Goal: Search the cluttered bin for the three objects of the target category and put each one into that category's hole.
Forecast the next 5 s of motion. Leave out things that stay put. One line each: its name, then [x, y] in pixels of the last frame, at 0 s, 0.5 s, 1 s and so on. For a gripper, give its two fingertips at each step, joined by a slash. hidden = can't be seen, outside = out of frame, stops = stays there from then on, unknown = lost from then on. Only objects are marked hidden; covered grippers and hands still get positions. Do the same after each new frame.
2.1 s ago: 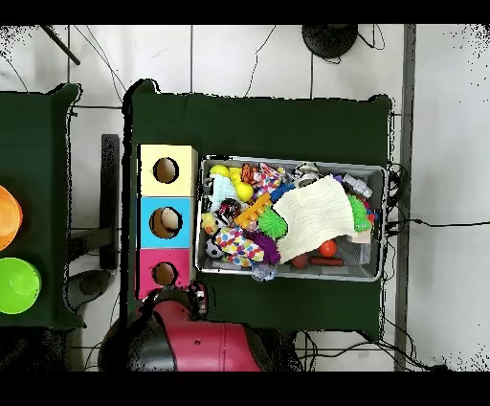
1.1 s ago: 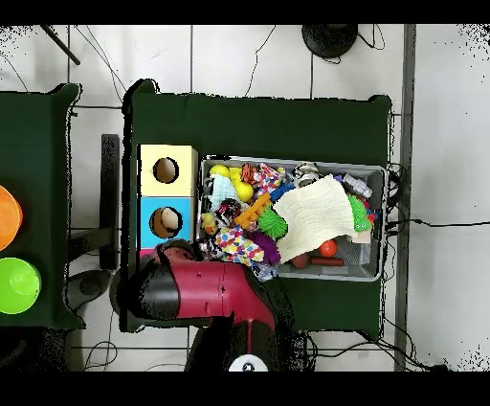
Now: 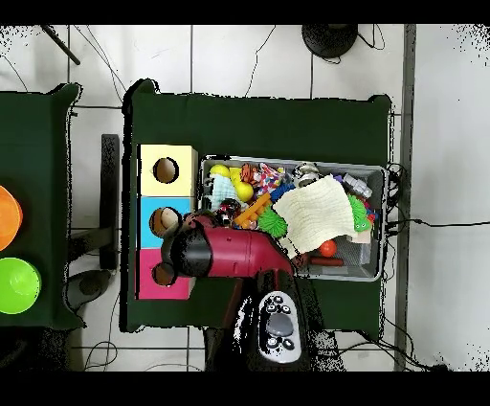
gripper: [207, 212]/[223, 210] [214, 207]/[229, 207] [211, 203]/[226, 202] [201, 203]/[215, 201] [201, 203]/[216, 202] [204, 203]/[218, 202] [206, 202]/[220, 201] [205, 202]/[220, 200] [205, 201]/[220, 200] [210, 191]/[225, 190] [227, 176]/[242, 175]

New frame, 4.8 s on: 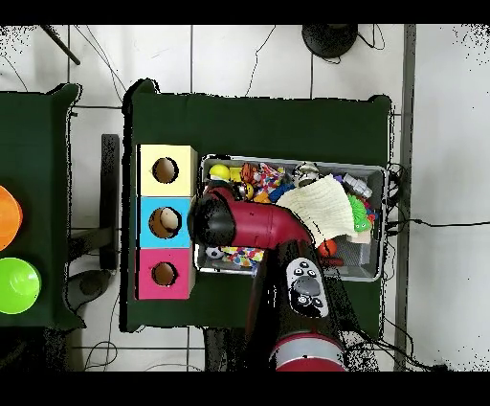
gripper: [223, 178]/[239, 178] [230, 170]/[246, 169] [215, 178]/[231, 177] [204, 190]/[218, 188] [203, 196]/[218, 193] [218, 190]/[233, 189] [225, 184]/[240, 183] [212, 181]/[228, 180] [200, 173]/[215, 170] stops

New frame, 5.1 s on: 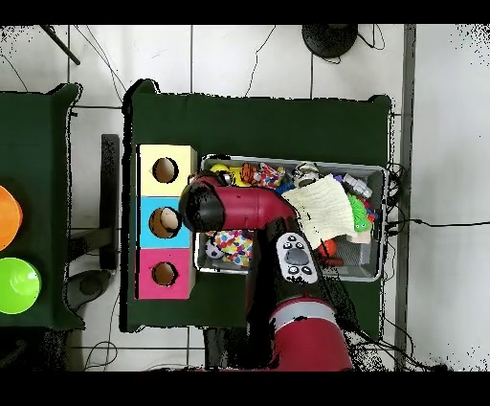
gripper: [206, 172]/[221, 169] [229, 166]/[245, 165] [232, 169]/[247, 168] [228, 183]/[243, 181] [227, 186]/[242, 184] [225, 188]/[239, 186] [210, 202]/[224, 199] [203, 215]/[217, 212] [203, 216]/[217, 213] [218, 226]/[233, 224] [233, 238]/[249, 236]

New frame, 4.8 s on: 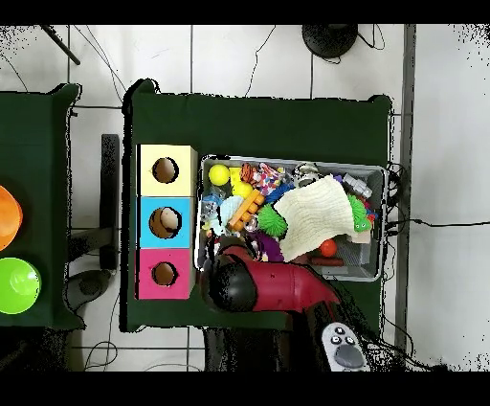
gripper: [229, 234]/[244, 232] [227, 241]/[243, 239] [203, 240]/[219, 237] [201, 221]/[217, 217] [211, 213]/[227, 210] [218, 208]/[233, 206] [212, 214]/[227, 212] [210, 221]/[225, 218] [207, 222]/[221, 219] [201, 223]/[216, 219] [204, 218]/[218, 215]

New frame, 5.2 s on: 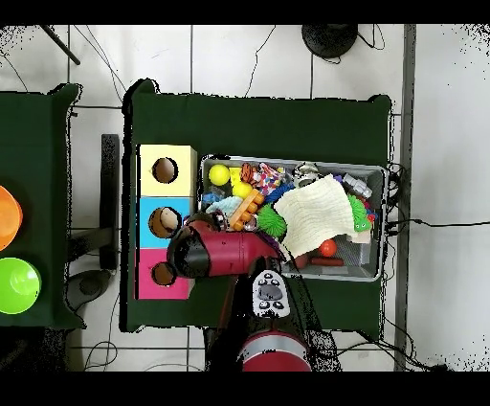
light blue knitted cloth: [224, 210] [225, 205] [227, 205] [227, 205] [227, 205] hidden hidden hidden hidden hidden [226, 220]
gripper: [204, 211]/[218, 208] [204, 198]/[218, 195] [204, 189]/[218, 186] [203, 183]/[217, 180] [208, 183]/[223, 180] [218, 187]/[232, 186] [218, 189]/[232, 187] [216, 190]/[229, 188] [216, 190]/[230, 189] [216, 194]/[230, 192] [216, 201]/[230, 200]

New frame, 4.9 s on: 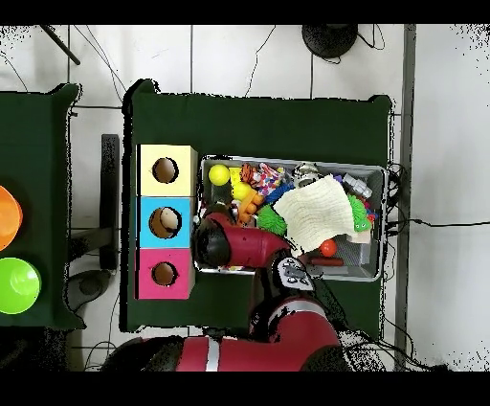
light blue knitted cloth: [226, 219] [225, 224] [224, 225] [224, 226] [224, 226] [224, 226] [223, 227] [222, 229] [215, 235] stops
orange toy brick: [247, 211] [246, 216] [245, 218] [244, 219] [243, 220] [243, 220] [244, 218] [249, 214] stops
multicoloured polka-dot cloth: [240, 258] hidden hidden [247, 258] stops
gripper: [216, 200]/[230, 199] [217, 205]/[231, 207] [217, 208]/[231, 211] [214, 214]/[228, 217] [213, 216]/[226, 218] [215, 217]/[224, 219] [214, 218]/[223, 220] [207, 226]/[216, 228] [194, 241]/[205, 242] [188, 238]/[198, 239] [185, 235]/[196, 236]

